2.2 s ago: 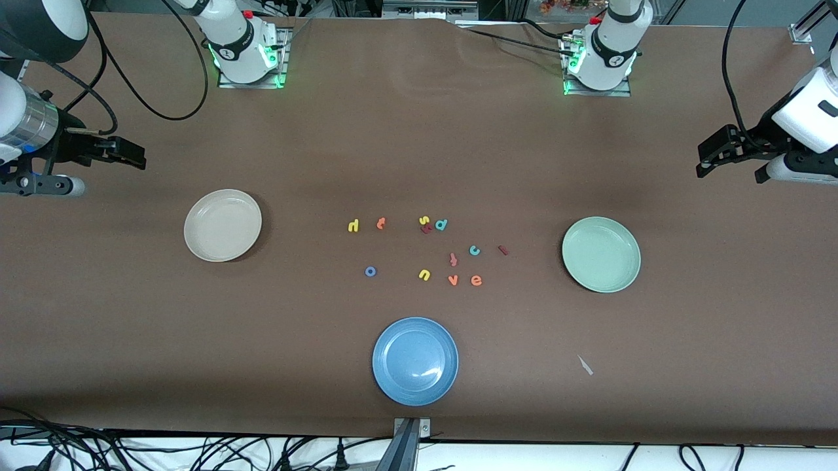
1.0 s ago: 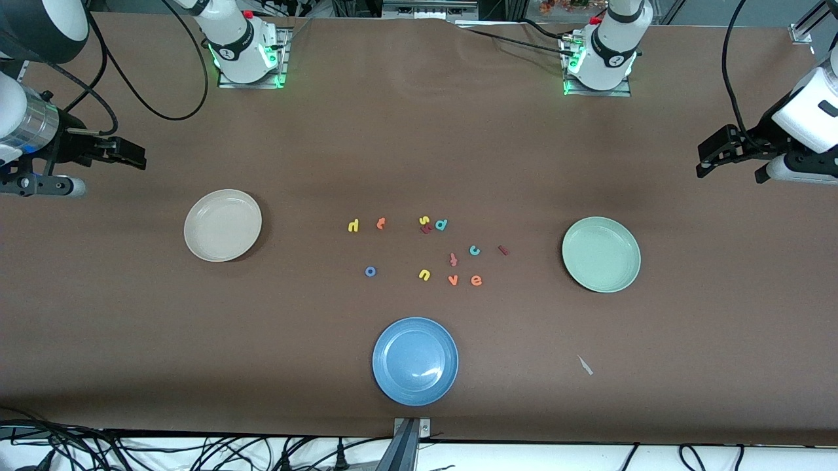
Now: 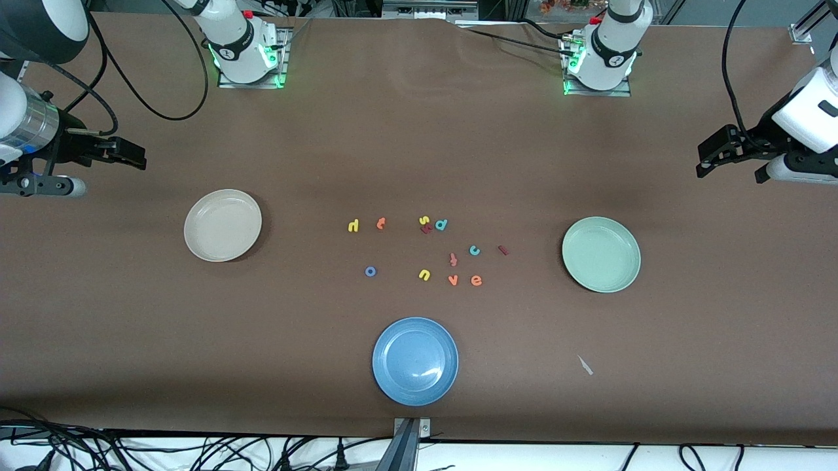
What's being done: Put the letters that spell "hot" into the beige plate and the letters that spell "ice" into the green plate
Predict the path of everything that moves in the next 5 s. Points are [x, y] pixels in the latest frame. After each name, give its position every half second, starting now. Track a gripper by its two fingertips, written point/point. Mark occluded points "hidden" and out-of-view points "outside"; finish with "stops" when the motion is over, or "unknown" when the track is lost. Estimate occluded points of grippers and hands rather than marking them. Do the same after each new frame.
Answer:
robot's left gripper: [699, 174]/[752, 179] [699, 174]/[752, 179] [699, 174]/[752, 179] [685, 171]/[738, 177] [595, 175]/[639, 190] [521, 218]/[557, 237] [485, 242]/[514, 266] [475, 248]/[493, 279] [470, 257]/[479, 287] [475, 268]/[478, 295] [476, 273]/[478, 296]
robot's right gripper: [93, 162]/[142, 165] [94, 162]/[144, 165] [135, 174]/[179, 178] [228, 202]/[268, 206] [286, 226]/[321, 233] [319, 228]/[351, 236] [335, 221]/[365, 229] [339, 218]/[369, 225] [341, 222]/[365, 225] [342, 224]/[362, 225] [344, 225]/[357, 226]

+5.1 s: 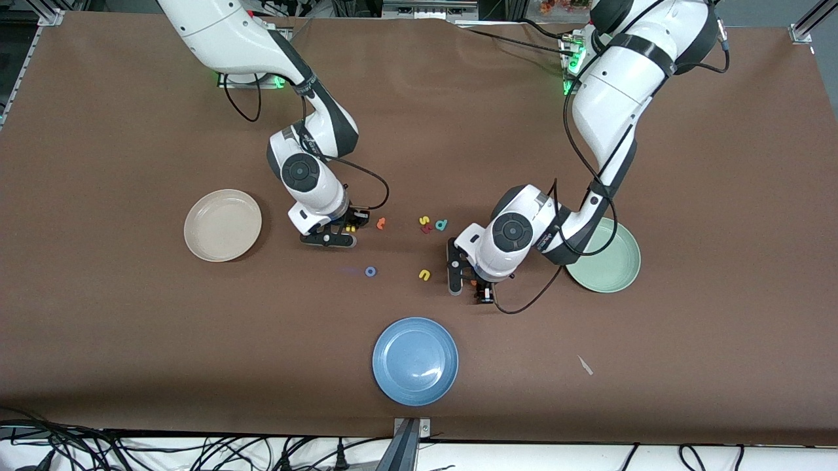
yellow letter h: [354, 225] [337, 230] hidden [230, 226] stops
orange letter e: [475, 280] [474, 281] hidden hidden hidden hidden hidden [581, 243] stops
robot's left gripper: [476, 273]/[478, 296] [472, 280]/[473, 289] [489, 281]/[490, 290] [543, 244]/[548, 254] [573, 228]/[578, 237] [573, 227]/[584, 245] [543, 224]/[565, 254] [505, 226]/[537, 242] [477, 234]/[512, 237] [461, 240]/[490, 249] [461, 238]/[484, 255]
robot's right gripper: [346, 225]/[356, 226] [341, 226]/[350, 226] [268, 231]/[278, 230] [220, 222]/[230, 222] [213, 216]/[241, 216] [268, 211]/[301, 220] [334, 218]/[365, 232] [350, 223]/[380, 236] [361, 218]/[390, 231] [366, 218]/[390, 229] [372, 222]/[388, 229]

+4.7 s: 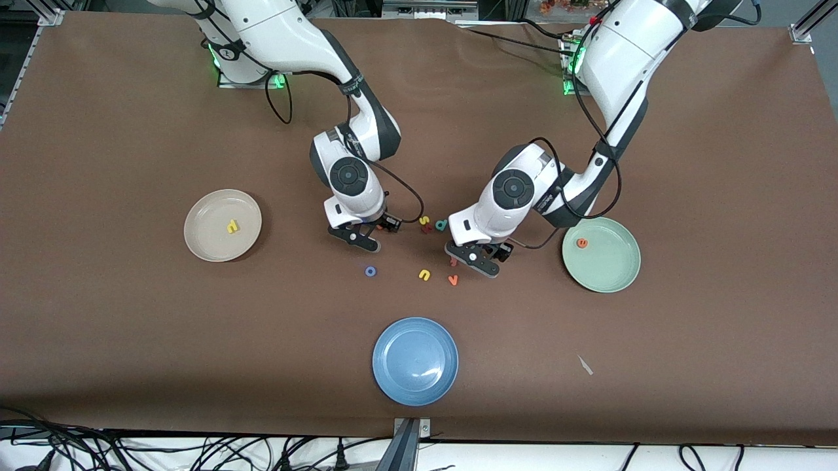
robot's left gripper: [461, 241]/[488, 256] [458, 235]/[480, 253] [464, 238]/[482, 255] [468, 242]/[478, 252] [470, 244]/[479, 252] [477, 248]/[484, 254] [527, 236]/[534, 243] [572, 240]/[578, 247] [572, 237]/[586, 252] [541, 224]/[571, 248] [519, 231]/[553, 249]
robot's right gripper: [369, 220]/[389, 229] [374, 223]/[386, 228] [377, 224]/[383, 227] [367, 228]/[373, 230] [301, 234]/[309, 235] [233, 224]/[241, 223] [218, 222]/[234, 220] [263, 229]/[299, 230] [316, 251]/[351, 254] [344, 263]/[378, 265] [349, 265]/[382, 263]

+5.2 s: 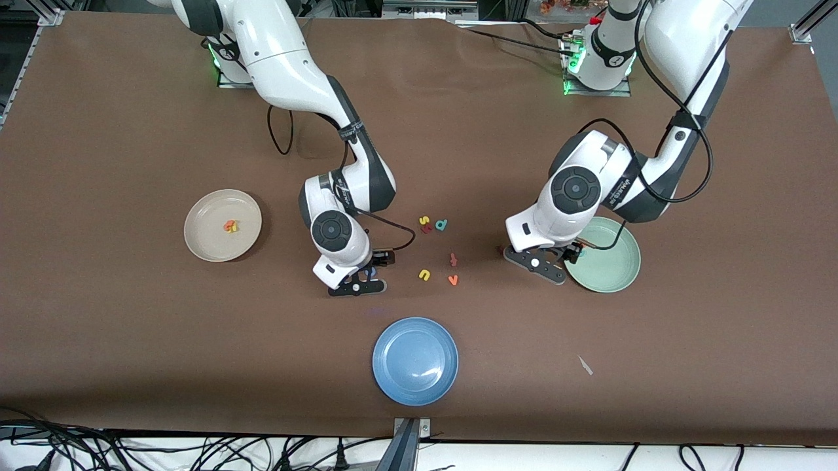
blue letter o: [371, 271] [371, 271] [371, 271] [371, 271] [371, 271] [371, 271] hidden hidden [229, 238] [229, 238] hidden
robot's left gripper: [522, 240]/[557, 256] [502, 241]/[540, 242] [486, 244]/[519, 235] [485, 246]/[507, 238] [489, 244]/[501, 240] [492, 250]/[503, 245] [496, 251]/[500, 249] [503, 249]/[505, 248] [556, 247]/[558, 247] [574, 223]/[577, 223] [564, 227]/[589, 229]
robot's right gripper: [349, 266]/[383, 263] [352, 268]/[380, 265] [355, 269]/[376, 267] [358, 270]/[376, 267] [363, 270]/[373, 268] [360, 267]/[370, 265] [308, 265]/[319, 263] [211, 239]/[222, 237] [196, 231]/[220, 226] [187, 240]/[224, 235] [202, 235]/[241, 236]

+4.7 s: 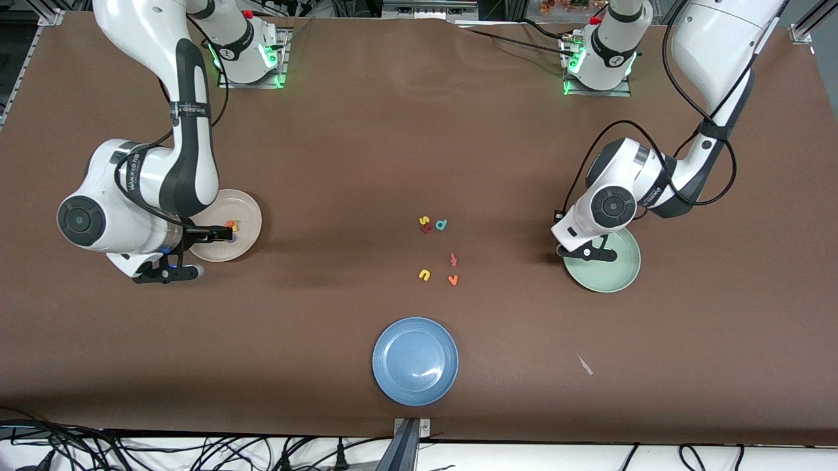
robot's left gripper: [572, 221]/[579, 221] [562, 232]/[596, 236] [567, 216]/[615, 221] [644, 210]/[696, 219] [664, 199]/[716, 207] [672, 187]/[724, 195] [663, 181]/[717, 190] stops
robot's right gripper: [189, 239]/[227, 236] [203, 233]/[242, 235] [153, 212]/[196, 213] [109, 151]/[157, 150] [96, 150]/[145, 149] [88, 153]/[137, 154] stops

